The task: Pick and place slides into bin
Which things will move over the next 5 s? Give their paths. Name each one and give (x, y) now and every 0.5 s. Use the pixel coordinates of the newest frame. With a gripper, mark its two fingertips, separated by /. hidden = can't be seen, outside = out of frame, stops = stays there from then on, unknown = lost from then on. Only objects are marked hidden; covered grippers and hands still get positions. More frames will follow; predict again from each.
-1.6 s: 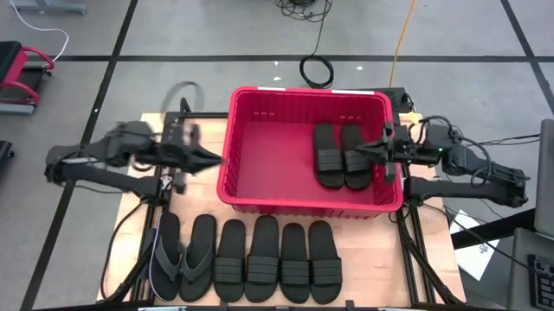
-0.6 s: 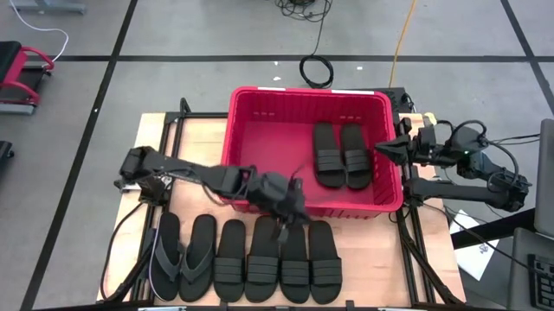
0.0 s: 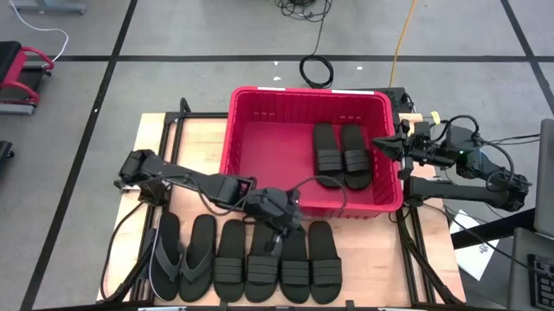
black slide sandal: (325, 262) (325, 262) (325, 262) (325, 262) (326, 263) (330, 269) (331, 272) (317, 233) (288, 159) (274, 138) (284, 145)
robot's left gripper: (306, 238)/(306, 238) (335, 262)/(335, 262) (335, 271)/(334, 277) (328, 250)/(329, 269) (328, 262)/(330, 280) (331, 276)/(331, 278) (341, 294)/(341, 294) (324, 249)/(324, 249) (289, 162)/(289, 162) (282, 147)/(282, 147) (293, 171)/(293, 171)
robot's right gripper: (371, 141)/(371, 141) (371, 154)/(371, 154) (372, 167)/(372, 167) (373, 169)/(373, 169) (373, 169)/(373, 169) (373, 169)/(373, 169) (373, 169)/(373, 169) (374, 169)/(373, 168) (374, 169)/(373, 168) (371, 154)/(371, 153) (374, 143)/(374, 142)

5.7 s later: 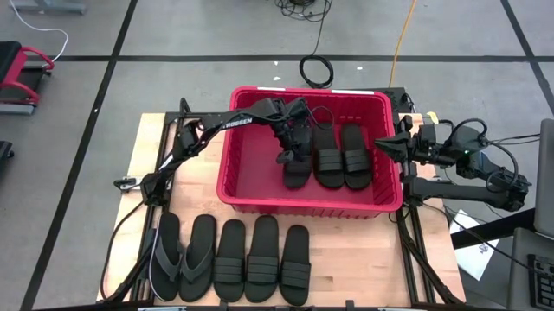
robot's left gripper: (302, 160)/(302, 160) (302, 160)/(302, 160) (300, 154)/(300, 159) (305, 147)/(302, 158) (301, 160)/(299, 164) (318, 214)/(318, 214) (290, 229)/(290, 229) (285, 239)/(285, 239) (307, 242)/(307, 242) (296, 270)/(296, 270) (303, 258)/(301, 267)
robot's right gripper: (374, 142)/(374, 141) (373, 142)/(373, 142) (373, 143)/(373, 142) (373, 143)/(373, 142) (372, 144)/(372, 143) (373, 152)/(373, 152) (373, 152)/(373, 152) (373, 145)/(373, 144) (373, 145)/(373, 144) (371, 147)/(371, 146) (372, 154)/(371, 153)

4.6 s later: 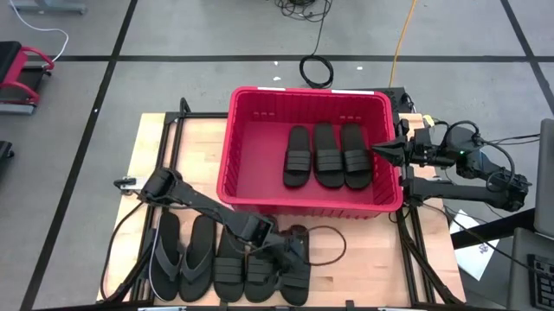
black slide sandal: (295, 265) (295, 265) (295, 265) (294, 264) (293, 263) (292, 242) (279, 181) (257, 145) (261, 149) stops
robot's left gripper: (296, 271)/(296, 271) (302, 258)/(299, 271) (299, 264)/(296, 280) (300, 276)/(300, 278) (311, 291)/(311, 291) (295, 256)/(295, 257) (274, 198)/(273, 199) (256, 163)/(255, 163) (263, 162)/(263, 162) stops
robot's right gripper: (371, 147)/(371, 147) (372, 154)/(372, 153) (372, 154)/(371, 153) (372, 154)/(371, 153) (372, 154)/(371, 153) (372, 154)/(372, 153) (371, 150)/(371, 149) (371, 141)/(371, 141) (371, 140)/(371, 140) (371, 138)/(371, 138) (373, 134)/(373, 133)

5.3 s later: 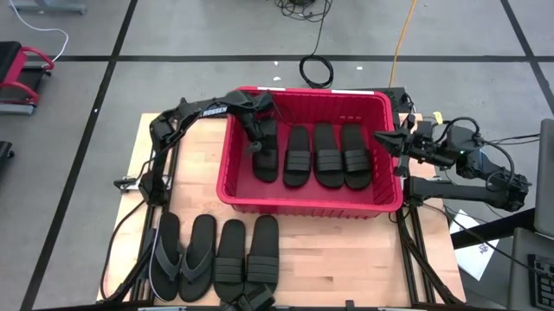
robot's left gripper: (269, 156)/(269, 156) (270, 162)/(270, 162) (269, 160)/(268, 160) (268, 155)/(267, 161) (279, 145)/(276, 152) (274, 138)/(274, 138) (273, 152)/(273, 152) (243, 151)/(243, 151) (217, 155)/(217, 156) (207, 157)/(207, 159) (208, 162)/(208, 162)
robot's right gripper: (372, 134)/(373, 133) (371, 135)/(372, 135) (371, 136)/(372, 135) (371, 136)/(372, 135) (371, 136)/(372, 135) (371, 141)/(371, 141) (376, 147)/(376, 147) (370, 149)/(370, 149) (312, 188)/(312, 188) (280, 250)/(280, 249) (279, 270)/(274, 260)

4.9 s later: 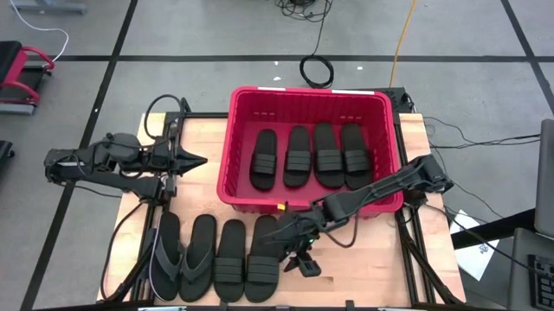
black slide sandal: (262, 259) (262, 259) (262, 259) (264, 260) (274, 250) (295, 222) (319, 190) (320, 191) (301, 229) (283, 262) (276, 265)
robot's left gripper: (208, 161)/(208, 161) (209, 162)/(209, 164) (209, 163)/(209, 164) (210, 164)/(210, 164) (210, 163)/(210, 165) (214, 165)/(213, 166) (226, 162)/(226, 163) (230, 152)/(230, 154) (228, 155)/(228, 155) (227, 151)/(227, 152) (223, 143)/(224, 144)
robot's right gripper: (284, 273)/(280, 264) (272, 268)/(267, 255) (267, 277)/(264, 266) (267, 276)/(267, 275) (276, 256)/(275, 256) (317, 180)/(317, 180) (335, 197)/(335, 197) (333, 205)/(333, 205) (314, 248)/(314, 248) (288, 287)/(288, 287) (282, 286)/(282, 286)

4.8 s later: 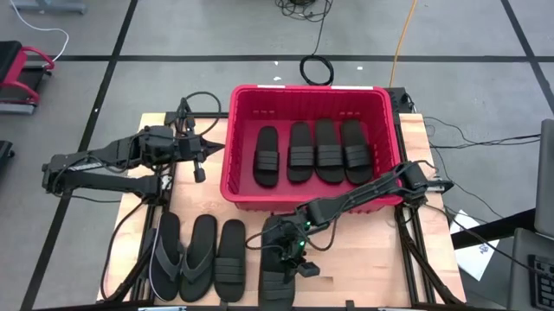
black slide sandal: (278, 265) (274, 265) (278, 255) (274, 251) (277, 258) (279, 263) (276, 262) (273, 270) stops
robot's left gripper: (224, 146)/(224, 146) (224, 140)/(224, 140) (224, 139)/(225, 139) (224, 138)/(225, 139) (224, 138)/(225, 139) (225, 137)/(225, 138) (225, 138)/(225, 139) (227, 152)/(227, 152) (235, 163)/(235, 164) (232, 160)/(232, 160) (232, 156)/(232, 157)
robot's right gripper: (285, 285)/(285, 285) (278, 283)/(278, 283) (281, 276)/(281, 276) (277, 270)/(277, 270) (277, 270)/(277, 269) (285, 286)/(285, 286) (280, 277)/(280, 277) (277, 279)/(276, 271) (283, 259)/(282, 253) (347, 159)/(348, 159) (380, 133)/(380, 133)

